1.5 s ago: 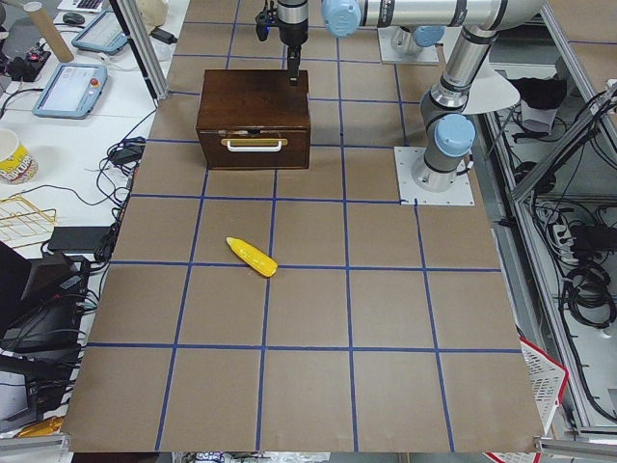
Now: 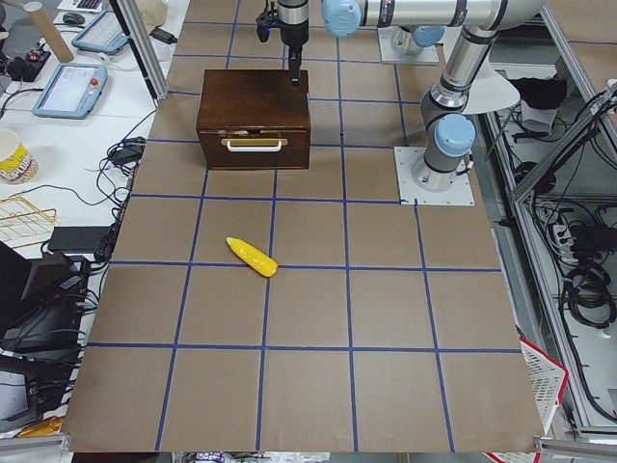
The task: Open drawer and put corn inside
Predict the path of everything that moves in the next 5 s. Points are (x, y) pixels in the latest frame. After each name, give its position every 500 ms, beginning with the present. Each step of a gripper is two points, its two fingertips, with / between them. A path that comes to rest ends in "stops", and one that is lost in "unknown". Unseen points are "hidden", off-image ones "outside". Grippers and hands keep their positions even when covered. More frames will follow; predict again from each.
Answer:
robot's left gripper: (296, 87)/(298, 67) (298, 86)/(300, 67) (297, 86)/(298, 67) (295, 88)/(297, 68) (285, 96)/(285, 76) (277, 112)/(276, 91) (271, 138)/(271, 114) (263, 162)/(265, 137) (255, 172)/(256, 146) stops

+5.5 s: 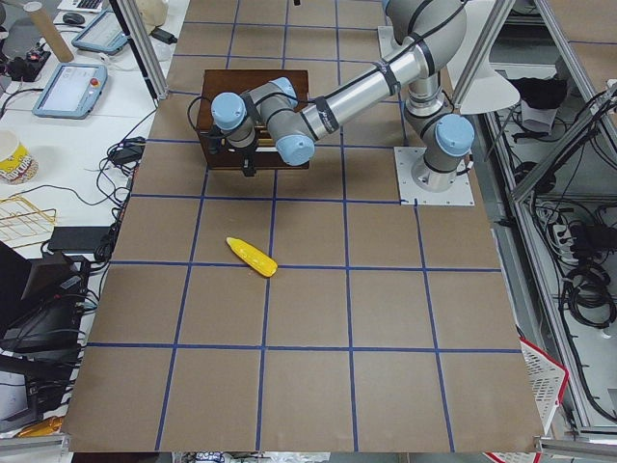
wooden drawer with white handle: (255, 143) (255, 143) (255, 143) (255, 143) (255, 145) (255, 146) (254, 148) (254, 150) (254, 152) stops
robot's left gripper: (254, 172)/(255, 146) (255, 174)/(255, 149) (254, 176)/(255, 151) (254, 178)/(255, 152) (252, 179)/(254, 153) (250, 180)/(252, 154) (249, 187)/(251, 161) (246, 189)/(249, 163) (245, 193)/(249, 167) (244, 197)/(249, 171) (244, 200)/(249, 173)

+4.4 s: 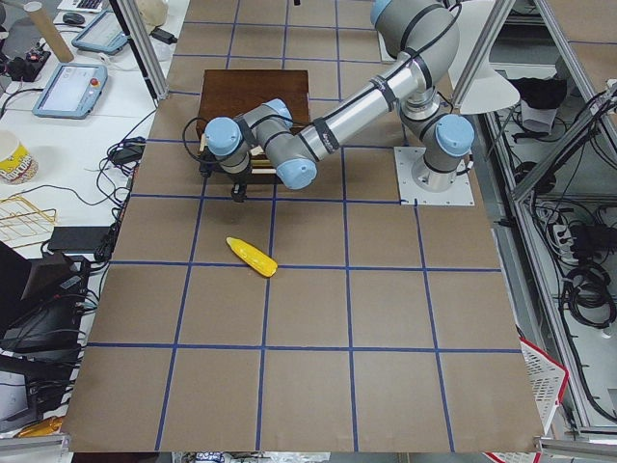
robot's left gripper: (244, 197)/(249, 171) (244, 199)/(249, 173) (242, 205)/(247, 179) (242, 210)/(247, 183) (240, 211)/(246, 185) (235, 215)/(242, 189) (238, 238)/(251, 212) (246, 258)/(264, 235) (252, 269)/(273, 249) (253, 274)/(273, 254) (256, 274)/(270, 259)

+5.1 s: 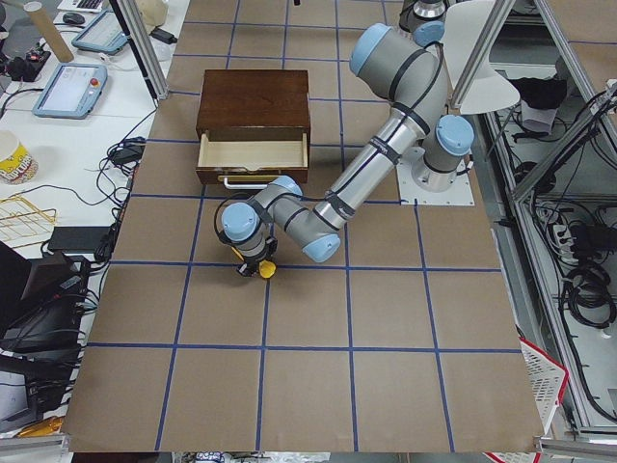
yellow corn cob: (253, 258) (242, 241) (232, 225) (226, 192) (229, 165) (234, 143) (240, 147) (243, 151) (245, 154) (247, 158) (248, 159)
robot's left gripper: (258, 272)/(268, 261) (254, 264)/(260, 257) (247, 243)/(252, 235) (241, 201)/(245, 193) (242, 162)/(244, 154) (253, 146)/(253, 139) (259, 149)/(259, 142) (260, 156)/(260, 148) (261, 160)/(260, 152) (260, 163)/(259, 142) (255, 154)/(254, 129)

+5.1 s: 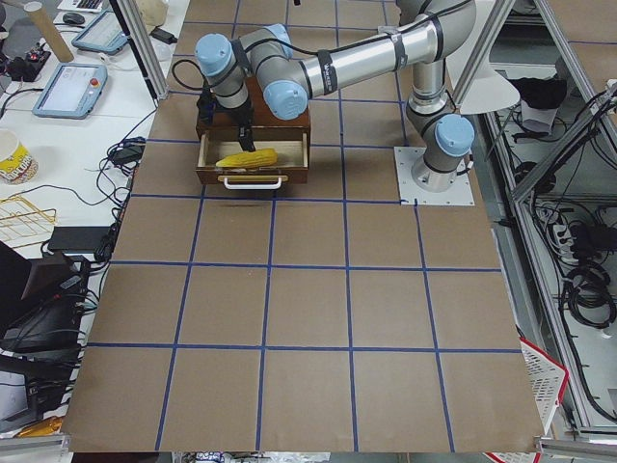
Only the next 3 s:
robot's left gripper: (253, 149)/(252, 124) (252, 120)/(254, 97) (259, 91)/(264, 72) (277, 81)/(281, 63) (289, 84)/(292, 65) (294, 85)/(297, 66) (293, 86)/(296, 67)

